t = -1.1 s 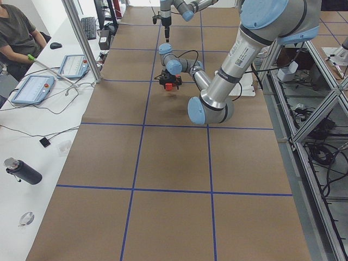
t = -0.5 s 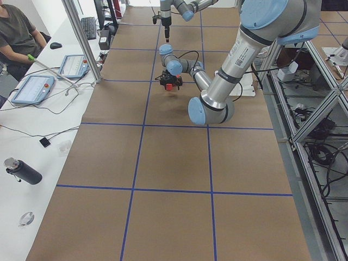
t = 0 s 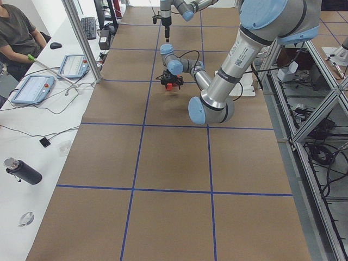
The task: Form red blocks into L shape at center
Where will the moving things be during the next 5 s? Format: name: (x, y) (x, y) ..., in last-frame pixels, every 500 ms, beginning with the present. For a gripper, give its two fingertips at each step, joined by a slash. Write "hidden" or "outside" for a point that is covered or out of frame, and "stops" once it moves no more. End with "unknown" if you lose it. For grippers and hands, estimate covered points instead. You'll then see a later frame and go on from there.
robot's left gripper: (179, 89)/(167, 89) (180, 89)/(169, 88) (180, 88)/(169, 88) (180, 89)/(169, 89) (180, 89)/(168, 88) (179, 94)/(167, 91) (171, 105)/(159, 98) (161, 126)/(153, 113) (148, 150)/(145, 134) (138, 166)/(138, 148) (137, 172)/(138, 153)
robot's right gripper: (168, 43)/(168, 38) (168, 43)/(168, 38) (168, 43)/(168, 38) (168, 43)/(169, 38) (168, 43)/(168, 38) (167, 41)/(168, 37) (163, 31)/(164, 26) (163, 19)/(164, 14) (162, 8)/(162, 3) (160, 4)/outside (160, 5)/outside

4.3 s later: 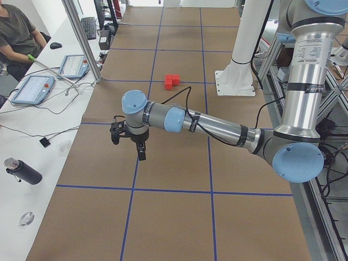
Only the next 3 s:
robot's left gripper: (142, 159)/(141, 142) (137, 170)/(137, 152) (138, 173)/(139, 154) (140, 172)/(140, 153) (140, 169)/(140, 150) stops

